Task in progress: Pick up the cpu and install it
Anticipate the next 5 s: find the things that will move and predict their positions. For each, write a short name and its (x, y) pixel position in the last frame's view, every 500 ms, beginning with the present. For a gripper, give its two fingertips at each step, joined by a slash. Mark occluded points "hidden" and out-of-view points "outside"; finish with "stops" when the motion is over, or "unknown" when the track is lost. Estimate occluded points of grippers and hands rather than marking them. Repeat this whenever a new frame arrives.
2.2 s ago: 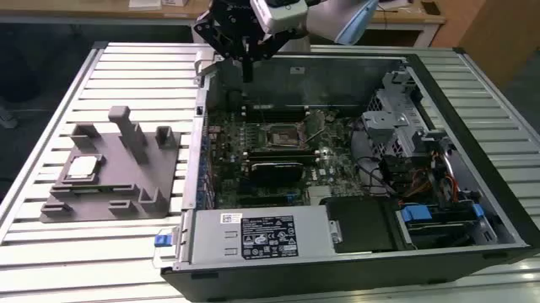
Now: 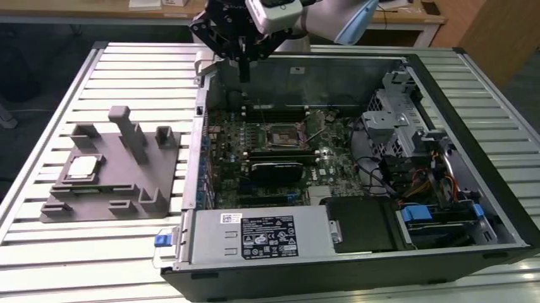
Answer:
gripper: (246, 95)/(246, 95) (244, 95)/(244, 95) (242, 95)/(242, 95) (239, 95)/(239, 95) (236, 95)/(235, 95) (231, 95)/(231, 95) (227, 96)/(227, 96) (223, 96)/(223, 96) (220, 96)/(219, 96) (216, 96)/(216, 96) (212, 96)/(212, 96)

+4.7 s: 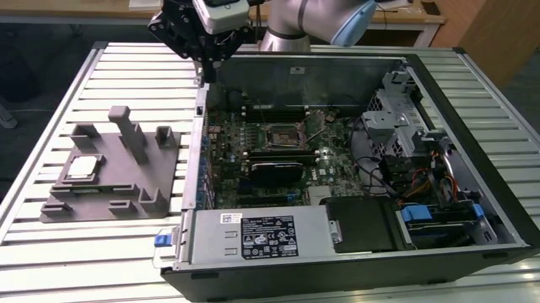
gripper: (215, 96)/(214, 96) (211, 96)/(210, 96) (206, 97)/(206, 97) (201, 97)/(201, 97) (196, 97)/(195, 97) (190, 97)/(189, 97) (184, 98)/(184, 98) (179, 99)/(179, 99) (174, 99)/(174, 99) (169, 100)/(169, 100) (164, 100)/(164, 100)

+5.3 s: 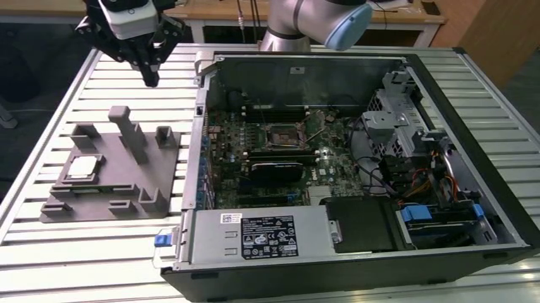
gripper: (161, 101)/(160, 101) (155, 101)/(155, 101) (150, 102)/(149, 102) (144, 102)/(144, 102) (138, 103)/(138, 103) (133, 103)/(133, 103) (128, 104)/(127, 104) (123, 104)/(122, 104) (118, 105)/(117, 105) (113, 105)/(112, 105) (107, 106)/(107, 106)

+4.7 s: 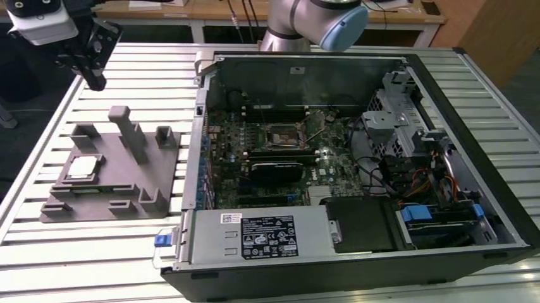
gripper: (110, 105)/(110, 105) (105, 106)/(105, 106) (100, 107)/(100, 107) (97, 109)/(97, 109) (96, 111)/(96, 111) (95, 113)/(94, 113) (93, 115)/(93, 115) (90, 116)/(90, 116) (89, 118)/(88, 118) (90, 121)/(89, 121) (91, 124)/(91, 124)

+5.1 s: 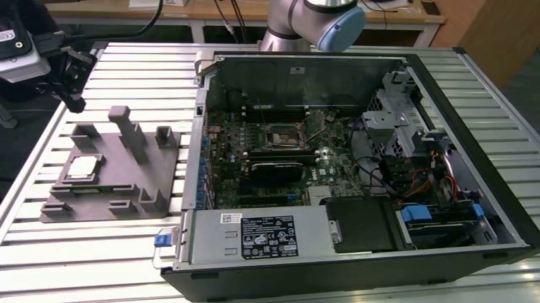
gripper: (91, 125)/(91, 125) (91, 128)/(91, 128) (91, 130)/(91, 130) (92, 132)/(91, 132) (92, 132)/(91, 132) stops

